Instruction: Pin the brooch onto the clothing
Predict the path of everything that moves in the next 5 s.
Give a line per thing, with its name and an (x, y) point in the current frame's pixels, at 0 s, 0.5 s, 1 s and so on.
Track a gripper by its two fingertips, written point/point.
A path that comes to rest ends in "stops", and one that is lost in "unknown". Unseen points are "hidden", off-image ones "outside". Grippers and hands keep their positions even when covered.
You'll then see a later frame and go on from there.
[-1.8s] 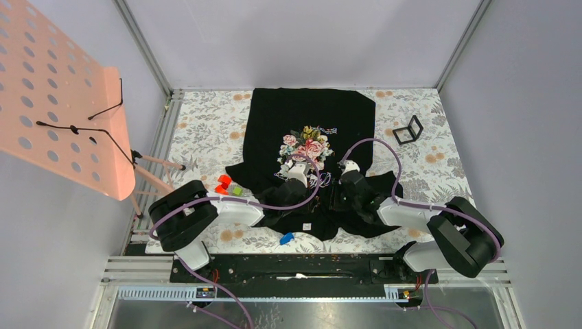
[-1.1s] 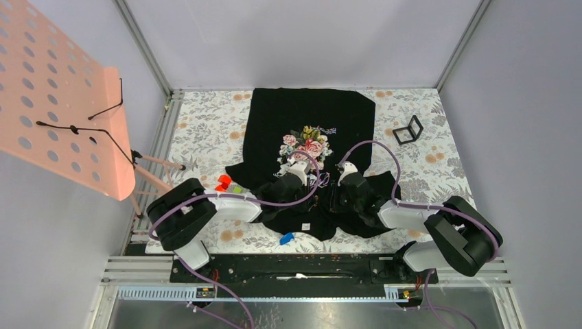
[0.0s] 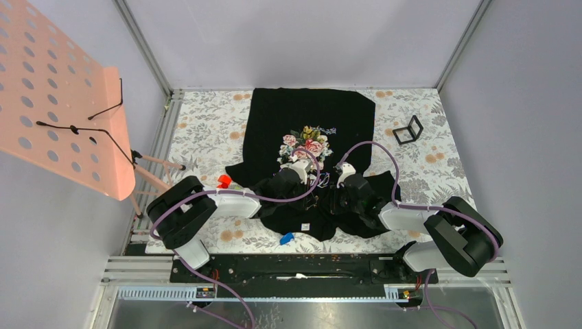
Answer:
robot's right gripper: (321, 204)/(322, 203) (320, 203)/(322, 203) (320, 202)/(321, 202) (320, 202)/(320, 202) (320, 202)/(320, 202) (326, 194)/(336, 192) (327, 203)/(334, 204) (322, 200)/(328, 200) (321, 197)/(326, 197) (318, 198)/(321, 198) (317, 199)/(318, 199)

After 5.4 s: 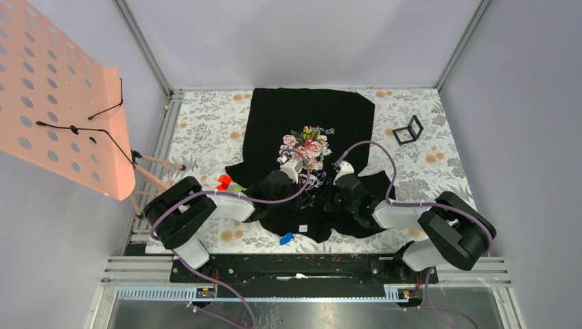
robot's right gripper: (317, 200)/(317, 200) (316, 198)/(316, 198) (315, 196)/(315, 196) (318, 198)/(318, 198) (329, 195)/(335, 195) (320, 205)/(328, 204) (319, 202)/(325, 201) (318, 202)/(319, 202) stops

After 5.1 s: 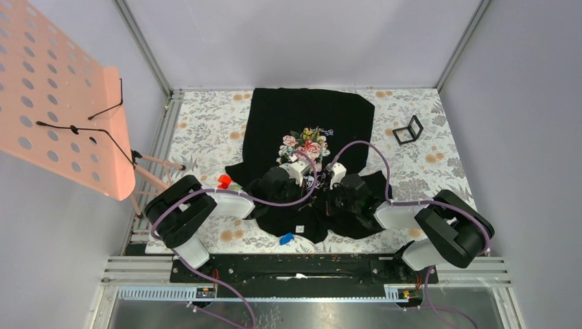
robot's right gripper: (314, 204)/(314, 204) (312, 205)/(312, 205) (317, 205)/(322, 203) (322, 205)/(332, 202) (325, 201)/(335, 198) (323, 207)/(324, 207) (322, 210)/(322, 210) (321, 202)/(330, 200) (323, 195)/(328, 193) (318, 195)/(321, 194) (318, 196)/(318, 196)

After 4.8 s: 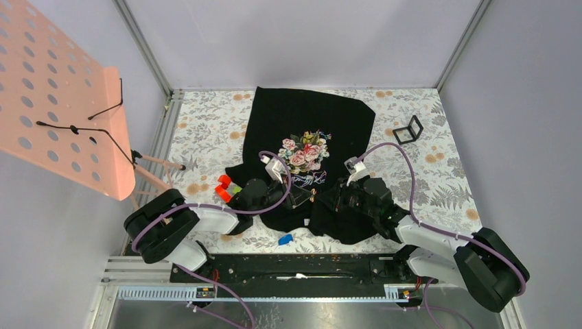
robot's right gripper: (317, 196)/(319, 195) (317, 196)/(317, 196) (315, 199)/(315, 199) (313, 202)/(313, 202) (312, 205)/(312, 205) (312, 207)/(312, 207) (311, 206)/(311, 206) stops

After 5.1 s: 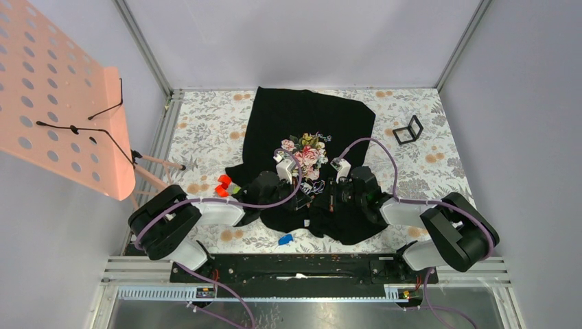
robot's left gripper: (312, 200)/(312, 200) (312, 202)/(312, 202) (312, 203)/(312, 203) (312, 205)/(312, 205) (312, 207)/(312, 207) (310, 206)/(310, 206) (309, 201)/(309, 201) (310, 203)/(310, 203) (286, 188)/(304, 194) (251, 211)/(271, 207) (259, 206)/(275, 203)
robot's right gripper: (313, 203)/(313, 203) (312, 205)/(312, 205) (311, 206)/(311, 206) (310, 207)/(310, 207) (310, 208)/(310, 208) (310, 207)/(310, 207) (311, 201)/(312, 201) (319, 193)/(328, 190) (349, 189)/(370, 192) (367, 202)/(390, 212) (368, 207)/(391, 218)

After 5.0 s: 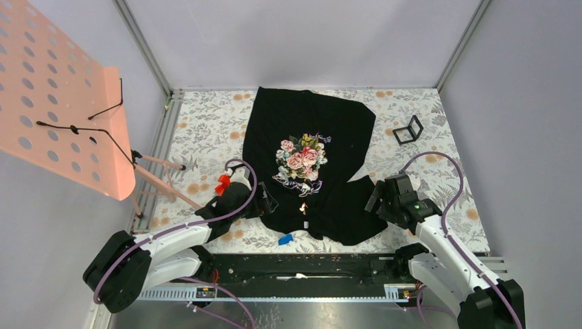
gold leaf brooch: (303, 208) (302, 208) (300, 208) (309, 210) (318, 212) (318, 212) (318, 212) (318, 212) (319, 212) hidden hidden
robot's left gripper: (258, 207)/(276, 203) (262, 206)/(264, 205) (256, 206)/(257, 206) (249, 206)/(250, 206) (244, 208)/(248, 208) (242, 199)/(261, 198) (290, 208)/(310, 216) (310, 225)/(325, 238) (312, 237)/(325, 251) (313, 244)/(325, 258) (318, 248)/(329, 263)
robot's right gripper: (368, 207)/(391, 218) (366, 206)/(388, 218) (372, 209)/(375, 210) (388, 196)/(388, 196) (395, 195)/(404, 201) (367, 187)/(384, 195) (356, 172)/(368, 179) (355, 170)/(364, 176) (356, 164)/(360, 167) (364, 165)/(364, 165) (381, 161)/(381, 161)

